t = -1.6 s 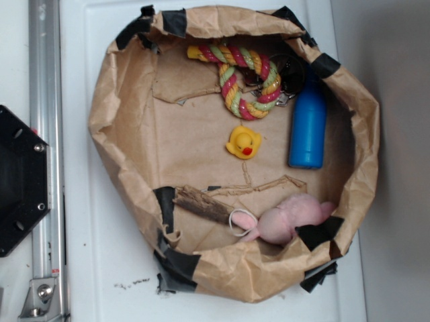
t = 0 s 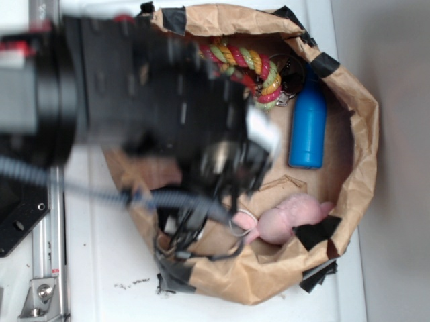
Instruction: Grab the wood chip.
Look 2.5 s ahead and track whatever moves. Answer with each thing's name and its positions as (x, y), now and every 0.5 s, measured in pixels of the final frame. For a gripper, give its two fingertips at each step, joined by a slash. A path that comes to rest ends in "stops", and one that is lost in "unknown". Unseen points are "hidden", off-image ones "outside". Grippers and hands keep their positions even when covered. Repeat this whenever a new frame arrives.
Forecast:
black robot gripper: (226, 141)/(210, 205) (215, 170)/(204, 209) (206, 186)/(198, 209) (202, 181)/(194, 203) (197, 177)/(190, 197) (193, 173)/(186, 192)

